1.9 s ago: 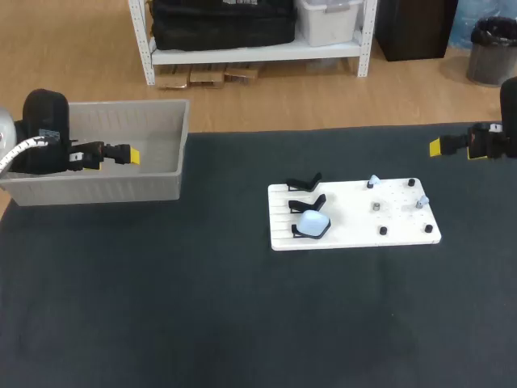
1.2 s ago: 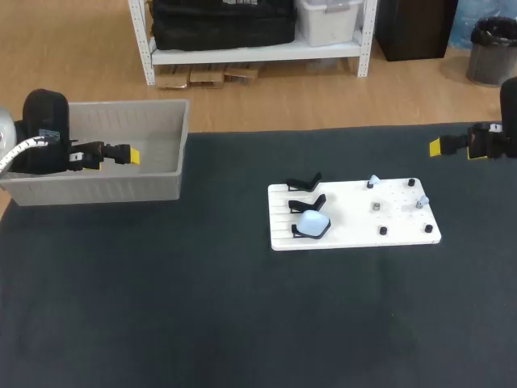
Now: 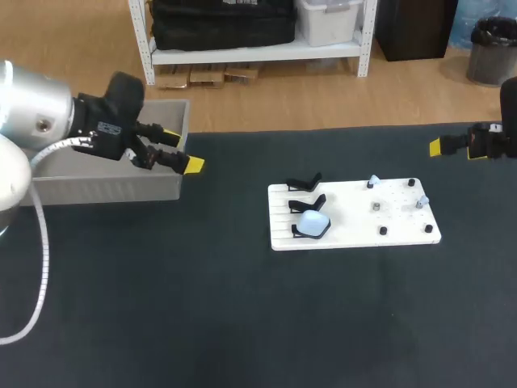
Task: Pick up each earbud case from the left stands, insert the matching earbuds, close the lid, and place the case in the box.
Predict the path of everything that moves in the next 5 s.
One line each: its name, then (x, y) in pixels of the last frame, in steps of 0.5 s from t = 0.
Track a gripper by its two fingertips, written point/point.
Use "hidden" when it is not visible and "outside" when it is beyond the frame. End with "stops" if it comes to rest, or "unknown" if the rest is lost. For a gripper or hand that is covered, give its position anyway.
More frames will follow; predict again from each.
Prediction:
robot's left gripper: (179, 142)/(199, 164) (205, 156)/(215, 187) (235, 182)/(241, 218) (254, 193)/(254, 230) (268, 205)/(269, 224) (281, 213)/(282, 229) (291, 215)/(292, 232) (298, 212)/(299, 232) (299, 213)/(300, 230) (303, 213)/(304, 229) (306, 216)/(306, 231)

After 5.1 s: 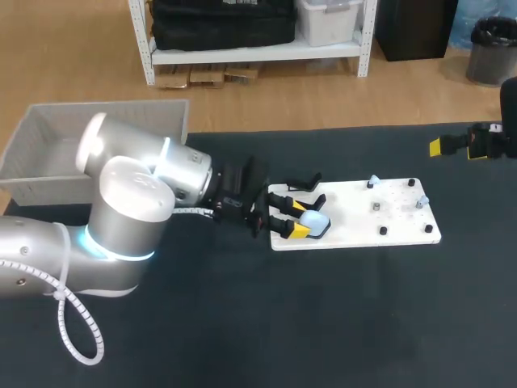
light blue earbud case: (313, 223) (313, 223) (313, 223) (311, 210) (311, 202) (313, 197) (317, 194) (327, 197) (328, 198) stops
robot's left gripper: (306, 216)/(307, 231) (307, 217)/(308, 232) (309, 221)/(309, 231) (308, 214)/(308, 223) (313, 191)/(313, 201) (312, 191)/(312, 201) (315, 191)/(316, 202) (326, 194)/(326, 205) (328, 195)/(329, 205) (328, 199)/(329, 209) (329, 199)/(330, 210)
robot's right gripper: (433, 153)/(468, 156) (433, 153)/(468, 156) (433, 153)/(468, 156) (433, 153)/(468, 156) (433, 153)/(468, 156) (433, 153)/(468, 156) (431, 154)/(467, 157) (416, 180)/(449, 174) (395, 211)/(428, 199) (376, 220)/(412, 207) (356, 228)/(392, 216)

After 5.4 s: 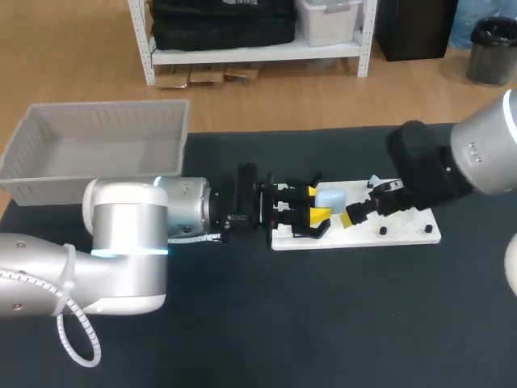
light blue earbud case: (330, 201) (330, 201) (330, 201) (330, 201) (330, 199) (327, 199) (318, 205) stops
robot's left gripper: (329, 200)/(330, 210) (329, 199)/(330, 210) (329, 199)/(330, 210) (329, 199)/(329, 209) (329, 199)/(330, 210) (329, 199)/(330, 210) (316, 207)/(317, 217) stops
robot's right gripper: (346, 223)/(382, 213) (339, 215)/(376, 207) (338, 214)/(375, 206) (336, 211)/(374, 205) (336, 204)/(374, 199) (350, 186)/(387, 173) (391, 186)/(429, 166) (406, 202)/(447, 179) (418, 205)/(442, 192) (420, 209)/(440, 199) (420, 209)/(437, 200)

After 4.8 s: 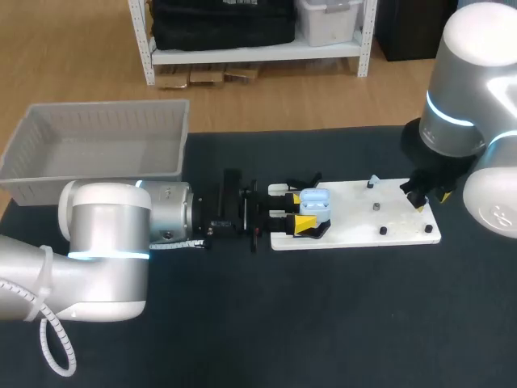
light blue earbud: (422, 201) hidden hidden hidden hidden (401, 202) (376, 202) (357, 202) (341, 203) (335, 203) (328, 203)
robot's right gripper: (420, 209)/(439, 200) (421, 207)/(435, 200) (422, 208)/(433, 203) (425, 206)/(432, 203) (424, 210)/(432, 206) (386, 205)/(394, 200) (384, 209)/(392, 205) (350, 214)/(360, 214) (339, 210)/(349, 209) (335, 200)/(344, 202) (322, 200)/(332, 202)

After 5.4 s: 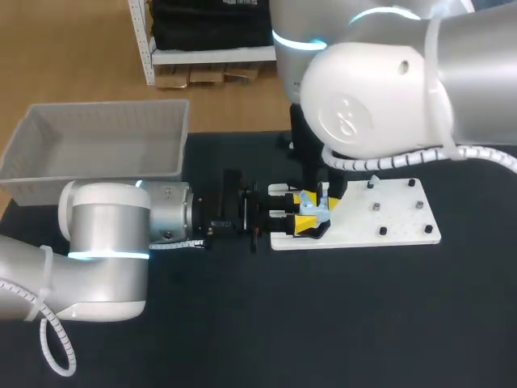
robot's right gripper: (323, 207)/(332, 209) (314, 204)/(322, 206) (318, 204)/(326, 206) (318, 204)/(326, 207) (320, 204)/(328, 206) (321, 206)/(329, 208) (320, 208)/(328, 211) (313, 198)/(333, 203) (352, 168)/(380, 174) (366, 167)/(400, 177) (361, 184)/(395, 190)

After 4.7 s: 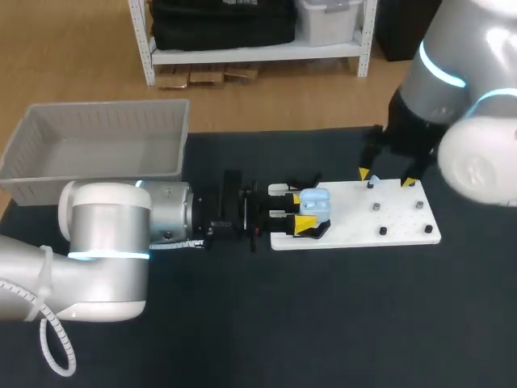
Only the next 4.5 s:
light blue earbud: (374, 180) (374, 180) (374, 180) (374, 181) (375, 181) (375, 181) (377, 174) (381, 164) (361, 164) (355, 164)
robot's right gripper: (367, 178)/(401, 185) (364, 183)/(392, 188) (368, 185)/(388, 188) (369, 183)/(385, 186) (370, 185)/(383, 187) (371, 185)/(379, 187) (372, 179)/(380, 180) (380, 169)/(389, 169) (357, 167)/(367, 166) (351, 170)/(360, 169)

